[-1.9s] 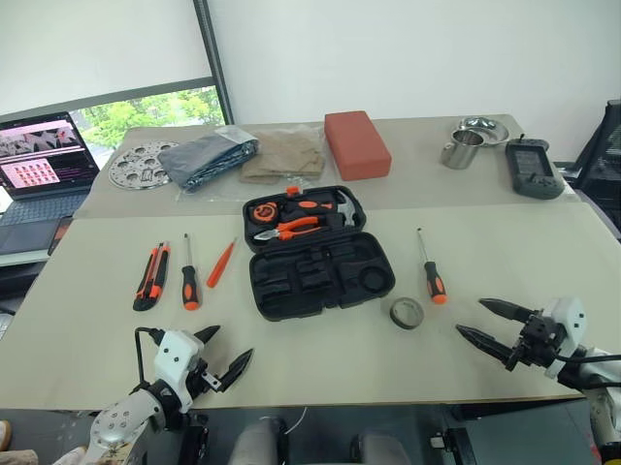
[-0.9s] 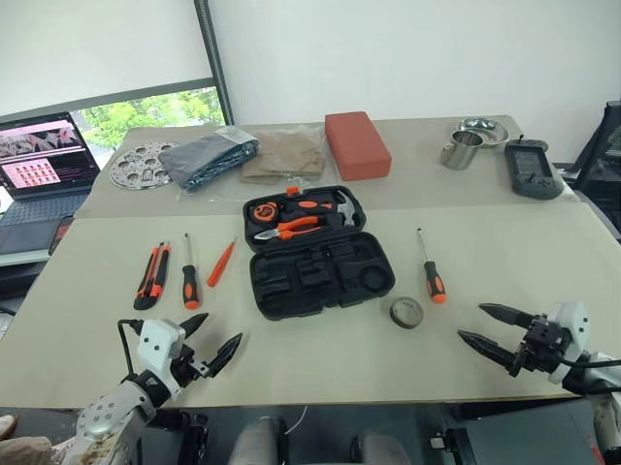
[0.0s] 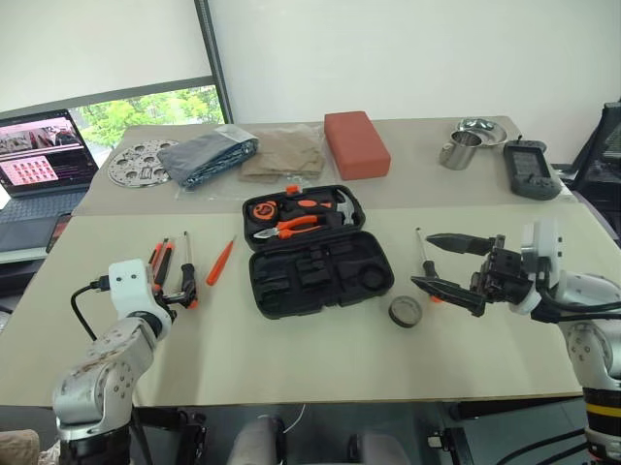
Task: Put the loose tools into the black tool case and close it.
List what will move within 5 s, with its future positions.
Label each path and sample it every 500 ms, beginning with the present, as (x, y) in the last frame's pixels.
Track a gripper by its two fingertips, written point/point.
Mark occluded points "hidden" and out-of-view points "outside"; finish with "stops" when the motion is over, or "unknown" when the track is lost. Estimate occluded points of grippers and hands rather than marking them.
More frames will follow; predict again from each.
black and orange screwdriver: (189, 274) (191, 238) (194, 201) (278, 232) (299, 251) (300, 252) (301, 250) (300, 250) (299, 251) (296, 249) (294, 250)
left gripper: (161, 268)/(189, 264) (173, 243)/(191, 243) (185, 218)/(194, 221) (263, 237)/(266, 243) (282, 251)/(284, 257) (282, 251)/(285, 262) (284, 222)/(289, 237) (292, 227)/(297, 239) (302, 243)/(305, 249) (302, 245)/(304, 249) (286, 221)/(293, 253)
right gripper: (425, 238)/(410, 278) (429, 230)/(415, 270) (433, 222)/(419, 262) (463, 241)/(445, 275) (474, 246)/(454, 278) (475, 242)/(454, 276) (475, 244)/(453, 277) (475, 243)/(452, 277) (474, 242)/(451, 277) (476, 247)/(449, 273) (454, 257)/(423, 273)

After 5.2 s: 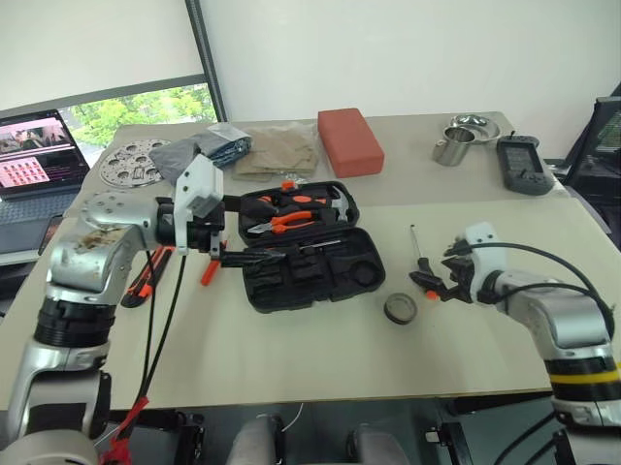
black and orange screwdriver: (293, 250) (291, 250) (282, 251) (281, 250) (277, 251) stops
black and orange screwdriver: (424, 264) (421, 252) (378, 211) (321, 246) (310, 252) (309, 250) (307, 251) stops
orange voltage tester pen: (214, 263) (212, 264) (202, 267) (202, 266) (197, 267) stops
orange and black utility knife: (148, 275) (146, 277) (134, 282) (134, 281) (129, 284) stops
roll of dark tape: (401, 308) (399, 307) (390, 305) (389, 305) (386, 303) stops
black tool case: (310, 247) (307, 247) (297, 248) (296, 248) (292, 248) stops
left gripper: (278, 208)/(287, 256) (272, 222)/(280, 273) (250, 229)/(265, 274) (203, 248)/(228, 285) (191, 249)/(219, 285) (190, 250)/(219, 286) (190, 247)/(219, 284) (189, 242)/(217, 279) (191, 245)/(217, 282) (190, 249)/(217, 285) (174, 250)/(205, 281)
right gripper: (441, 262)/(408, 274) (422, 250)/(412, 258) (378, 209)/(375, 218) (327, 241)/(325, 248) (317, 247)/(316, 255) (312, 239)/(311, 248) (307, 228)/(306, 238) (305, 227)/(304, 232) (301, 244)/(300, 250) (293, 239)/(292, 245) (299, 232)/(296, 239)

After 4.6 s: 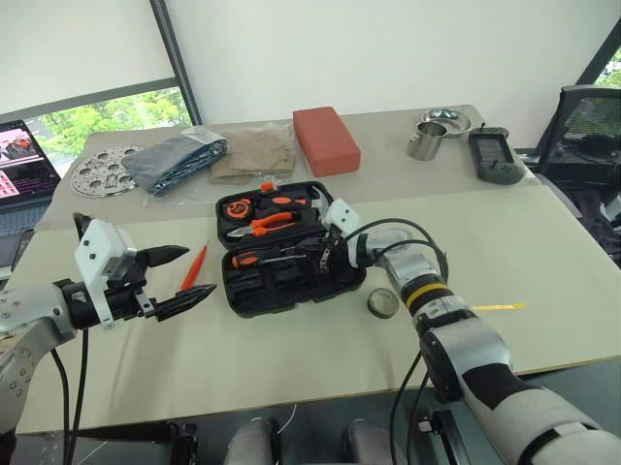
orange voltage tester pen: (194, 268) (193, 269) (195, 269) (199, 268) (200, 264) (208, 238) (264, 258) (276, 268) stops
left gripper: (190, 249)/(217, 285) (170, 250)/(202, 280) (161, 257)/(196, 277) (182, 262)/(209, 270) (196, 262)/(209, 265) (204, 237)/(214, 243) (259, 256)/(263, 264) (272, 264)/(274, 274) (272, 262)/(274, 278) (278, 246)/(282, 276) (287, 252)/(290, 259)
right gripper: (296, 243)/(295, 249) (300, 230)/(297, 236) (309, 214)/(301, 232) (336, 205)/(321, 234) (354, 211)/(341, 247) (363, 210)/(350, 251) (378, 218)/(363, 258) (387, 219)/(370, 259) (392, 218)/(374, 258) stops

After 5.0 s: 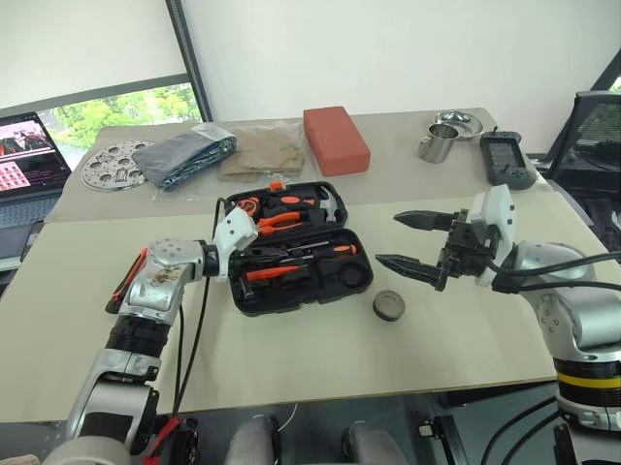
orange and black utility knife: (133, 280) (135, 279) (138, 279) (145, 278) hidden (136, 279) (161, 254) (191, 224) (287, 272) (294, 287) (298, 291)
left gripper: (287, 252)/(290, 259) (286, 256)/(289, 262) (286, 259)/(288, 265) (277, 245)/(279, 251) (207, 209)/(216, 214) (141, 261)/(166, 260) (159, 248)/(180, 253) (193, 218)/(207, 232) (280, 267)/(285, 288) (286, 282)/(290, 301) (292, 271)/(298, 299)
right gripper: (393, 217)/(375, 257) (393, 217)/(375, 257) (393, 217)/(375, 257) (392, 216)/(374, 256) (388, 209)/(370, 250) (380, 208)/(363, 250) (380, 211)/(363, 253) (381, 214)/(365, 256) (389, 225)/(373, 265) (396, 230)/(380, 271) (398, 236)/(383, 278)

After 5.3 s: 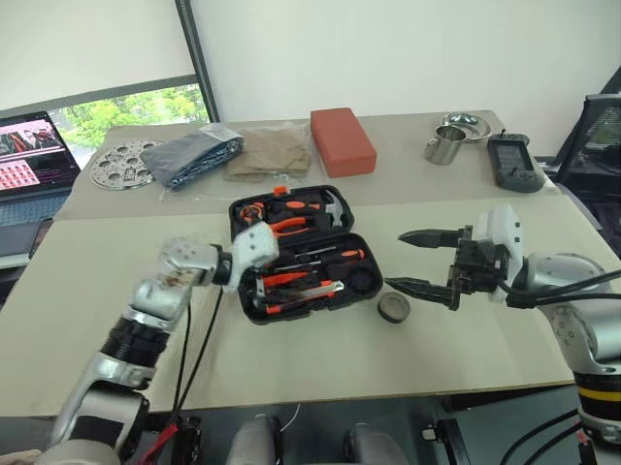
roll of dark tape: (394, 307) (394, 307) (393, 307) (391, 307) (386, 306) (391, 307) (392, 307) (385, 298) (373, 283) (363, 272) (354, 278)
left gripper: (297, 254)/(305, 296) (316, 256)/(321, 279) (316, 282)/(319, 288) (321, 289)/(323, 295) (304, 257)/(310, 286) (290, 260)/(293, 309) (290, 260)/(293, 310) (285, 259)/(289, 309) (276, 257)/(281, 307) (268, 256)/(275, 305) (243, 244)/(260, 283)
right gripper: (398, 237)/(383, 280) (395, 238)/(382, 281) (397, 240)/(383, 282) (403, 243)/(390, 285) (392, 287)/(384, 326) (383, 312)/(380, 326) (387, 301)/(385, 318) (382, 295)/(380, 310) (367, 279)/(365, 295) (356, 269)/(352, 285) (349, 254)/(345, 274)

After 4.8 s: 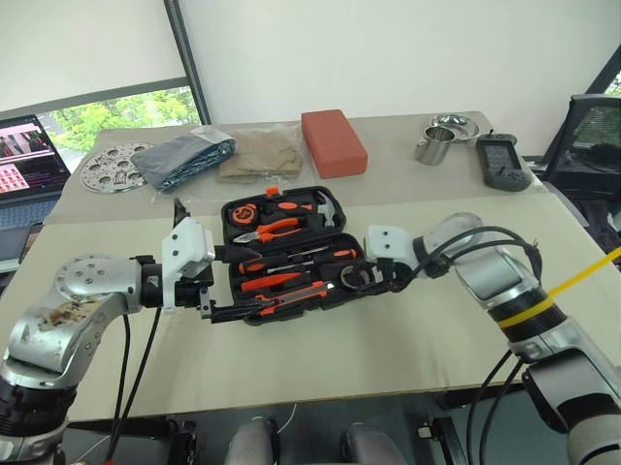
black and orange screwdriver: (281, 259) (279, 259) (278, 259) (272, 259) (272, 260) (272, 262) (270, 264) stops
black and orange screwdriver: (314, 262) (313, 262) (312, 262) (306, 262) (306, 263) (305, 266) (303, 270) (301, 274) stops
orange voltage tester pen: (272, 281) (271, 281) (269, 281) (263, 282) (264, 282) (261, 284) (258, 286) (255, 288) stops
orange and black utility knife: (290, 297) (288, 297) (287, 297) (281, 299) (281, 299) (278, 302) (274, 306) (270, 309) stops
roll of dark tape: (355, 278) (353, 278) (352, 278) (346, 278) (346, 278) (344, 284) (341, 291) (339, 298) stops
black tool case: (295, 256) (294, 256) (292, 256) (286, 257) (287, 257) (286, 259) (285, 261) (284, 264) stops
left gripper: (262, 256)/(272, 305) (215, 227)/(244, 250) (222, 227)/(232, 233) (222, 227)/(228, 231) (230, 237)/(236, 242) (231, 234)/(237, 239) (231, 227)/(236, 233) (230, 221)/(236, 227) (229, 227)/(235, 232) (223, 230)/(228, 234) (217, 231)/(221, 235)
right gripper: (347, 274)/(347, 293) (351, 223)/(343, 246) (338, 214)/(332, 223) (337, 214)/(333, 220) (344, 229)/(341, 234) (351, 229)/(348, 234) (358, 225)/(355, 229) (365, 221)/(362, 225) (362, 214)/(359, 217) (348, 217)/(346, 221) (332, 222)/(331, 227)

